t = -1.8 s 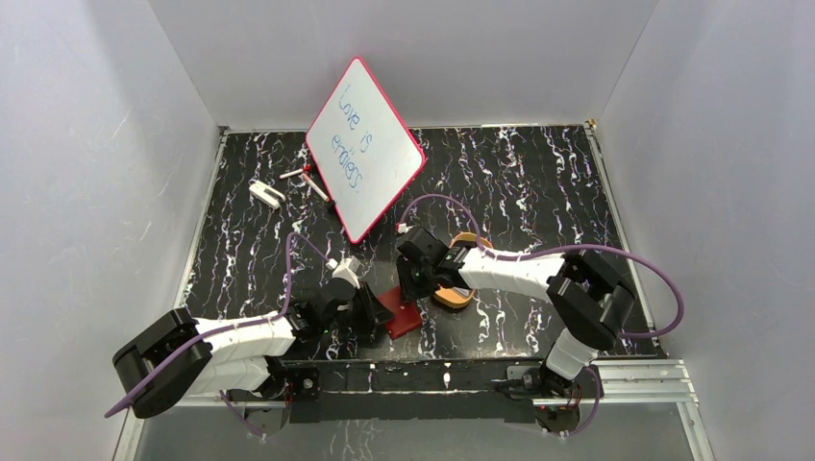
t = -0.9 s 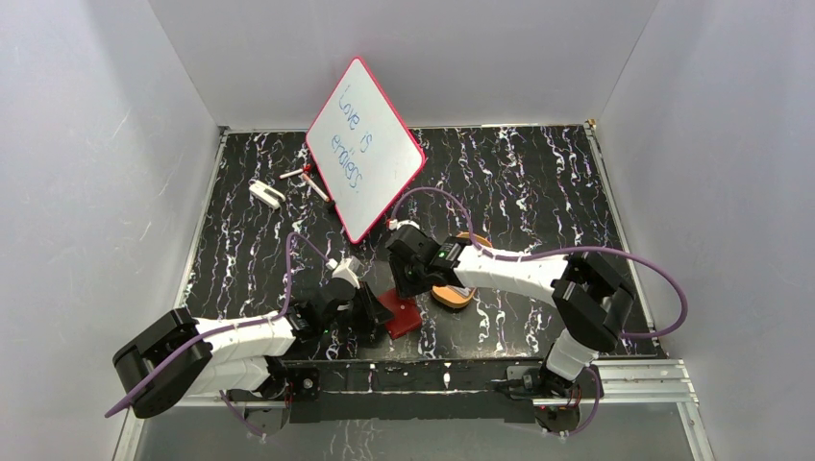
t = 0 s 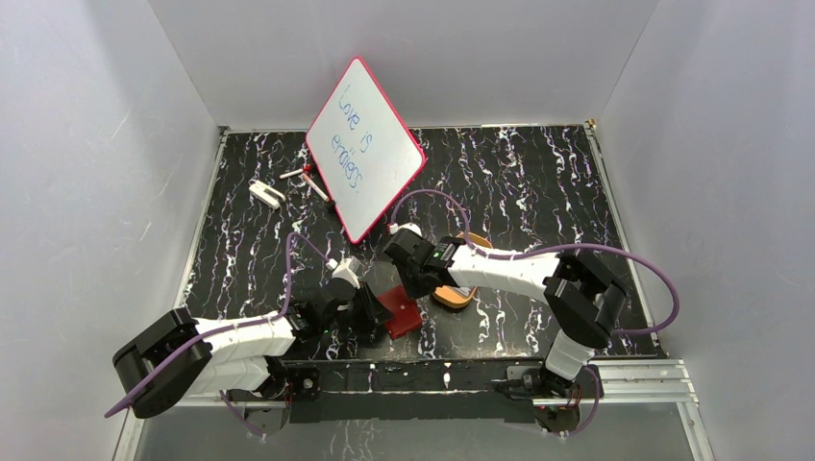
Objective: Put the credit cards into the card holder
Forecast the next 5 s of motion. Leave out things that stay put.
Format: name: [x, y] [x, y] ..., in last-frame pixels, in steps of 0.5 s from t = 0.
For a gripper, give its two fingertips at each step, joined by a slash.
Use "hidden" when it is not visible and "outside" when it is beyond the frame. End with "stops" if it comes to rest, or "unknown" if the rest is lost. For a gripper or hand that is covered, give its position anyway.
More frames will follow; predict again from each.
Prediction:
robot's right gripper: [410, 295]/[414, 293] [408, 291]/[414, 290] [408, 292]/[413, 291] [411, 294]/[415, 293] [413, 295]/[413, 295] [409, 297]/[409, 297] [402, 304]/[402, 304] [400, 290]/[411, 286] [413, 294]/[419, 291] stops

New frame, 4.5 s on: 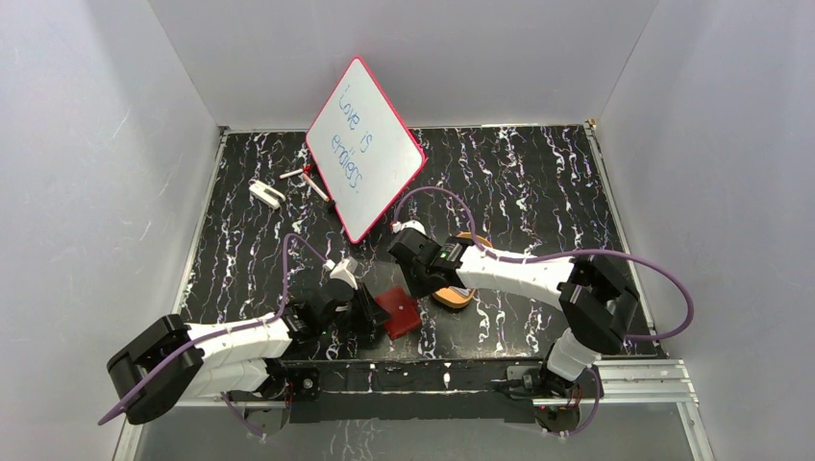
robot's right gripper: [414, 293]/[418, 291] [415, 295]/[415, 295] [407, 297]/[407, 297] [403, 301]/[403, 301] [404, 305]/[404, 305] [402, 308]/[402, 308] [401, 307]/[401, 307] [400, 307]/[400, 307] [399, 308]/[399, 308] stops

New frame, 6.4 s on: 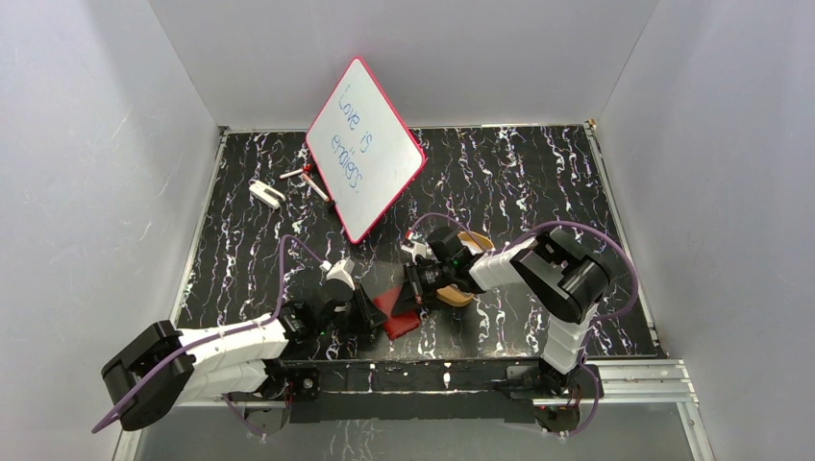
robot's right gripper: [395, 314]/[395, 314] [398, 310]/[398, 310] [397, 309]/[402, 308] [399, 307]/[406, 305] [394, 304]/[405, 301] [409, 283]/[412, 282] [412, 302]/[423, 297] [411, 298]/[422, 292] [418, 294]/[421, 292] stops

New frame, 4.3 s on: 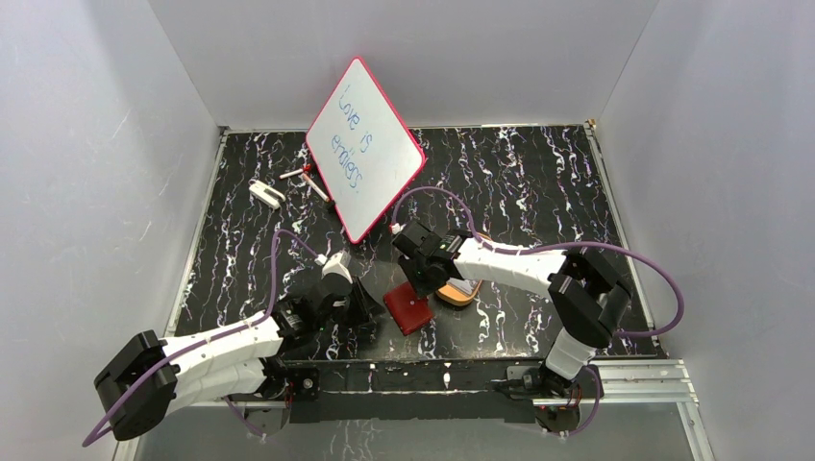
robot's right gripper: [418, 295]/[425, 292] [422, 294]/[422, 294] [412, 298]/[412, 298] [405, 304]/[405, 304] [405, 305]/[405, 305] [411, 301]/[411, 301] [412, 302]/[412, 302] [414, 296]/[414, 296] [404, 305]/[404, 305] stops

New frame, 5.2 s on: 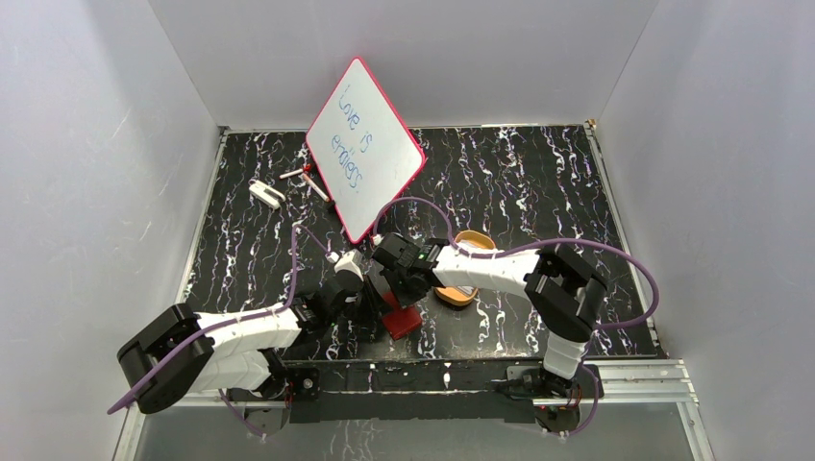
robot's right gripper: [404, 304]/[404, 304] [401, 306]/[405, 304] [390, 305]/[399, 300] [412, 289]/[417, 288] [406, 298]/[409, 297] [404, 301]/[407, 300] [408, 286]/[413, 285] [408, 301]/[411, 301] [405, 299]/[408, 298] [404, 302]/[408, 301] [400, 304]/[403, 304]

